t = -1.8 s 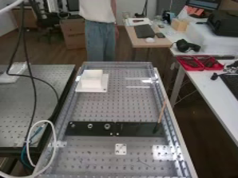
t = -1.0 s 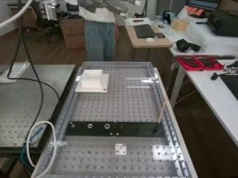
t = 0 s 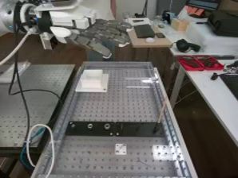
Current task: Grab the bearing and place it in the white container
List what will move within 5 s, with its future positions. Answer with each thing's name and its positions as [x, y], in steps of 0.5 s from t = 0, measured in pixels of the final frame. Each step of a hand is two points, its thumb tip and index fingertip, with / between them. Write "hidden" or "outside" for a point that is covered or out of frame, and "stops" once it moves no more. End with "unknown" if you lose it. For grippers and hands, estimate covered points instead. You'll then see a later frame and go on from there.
five-fingered robot hand: [121, 31]/[131, 28] [110, 59]/[123, 58] [104, 75]/[117, 78] [97, 91]/[110, 98] [98, 98]/[106, 110] [101, 104]/[104, 120] [108, 108]/[110, 121] [109, 111]/[108, 123] [107, 117]/[110, 126] [106, 120]/[111, 127] [106, 122]/[110, 128]
human hand, black glove on the left: outside outside outside [99, 9]/[104, 11] [103, 13]/[107, 16] [106, 16]/[110, 20] [108, 19]/[112, 23] [107, 20]/[111, 24] [108, 22]/[111, 25] [108, 23]/[111, 26] [107, 24]/[111, 28]
human hand, bare on the right: outside [115, 36]/[116, 40] [113, 36]/[115, 40] [112, 36]/[114, 40] [115, 35]/[116, 39] [118, 34]/[119, 38] [119, 33]/[120, 37] [119, 33]/[120, 37] [118, 33]/[119, 38] stops

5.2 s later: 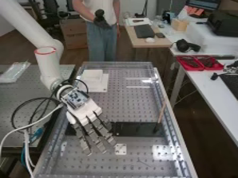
five-fingered robot hand: [106, 122]/[110, 129] [106, 122]/[110, 129] [106, 122]/[110, 129] [106, 123]/[110, 130] [106, 124]/[110, 130] [106, 123]/[110, 129] [106, 123]/[109, 129] [107, 116]/[110, 121] [109, 100]/[114, 103] [108, 80]/[113, 80] [101, 64]/[106, 62]
human hand, black glove on the left: [107, 24]/[111, 28] [108, 25]/[111, 28] [108, 25]/[111, 28] [107, 25]/[111, 29] [107, 26]/[111, 30] [108, 26]/[111, 30] [108, 26]/[112, 29] [108, 22]/[112, 25] [109, 13]/[113, 16] [106, 7]/[110, 9] [99, 6]/[103, 8]
human hand, bare on the right: [117, 34]/[118, 38] [117, 34]/[118, 38] [117, 34]/[118, 38] [117, 35]/[118, 39] [117, 35]/[118, 39] [117, 35]/[118, 39] [117, 35]/[118, 39] [117, 35]/[118, 39] [116, 35]/[118, 39] [114, 35]/[115, 39] [107, 35]/[109, 39]

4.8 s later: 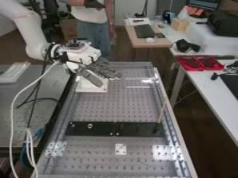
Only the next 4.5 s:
five-fingered robot hand: [104, 65]/[109, 63] [96, 63]/[101, 60] [92, 65]/[98, 63] [93, 68]/[98, 66] [93, 67]/[102, 64] [102, 55]/[114, 52] [120, 43]/[135, 41] [127, 39]/[143, 37] [125, 37]/[141, 35] [123, 35]/[139, 32]
human hand, black glove on the left: [101, 5]/[105, 7] [97, 7]/[101, 10] [95, 10]/[100, 12] [96, 11]/[100, 13] [97, 5]/[102, 7] outside outside outside outside outside
human hand, bare on the right: [111, 36]/[112, 40] [102, 33]/[104, 37] [99, 33]/[101, 37] [100, 32]/[101, 36] [108, 31]/[111, 35] [127, 32]/[133, 33] [136, 31]/[144, 31] outside outside outside

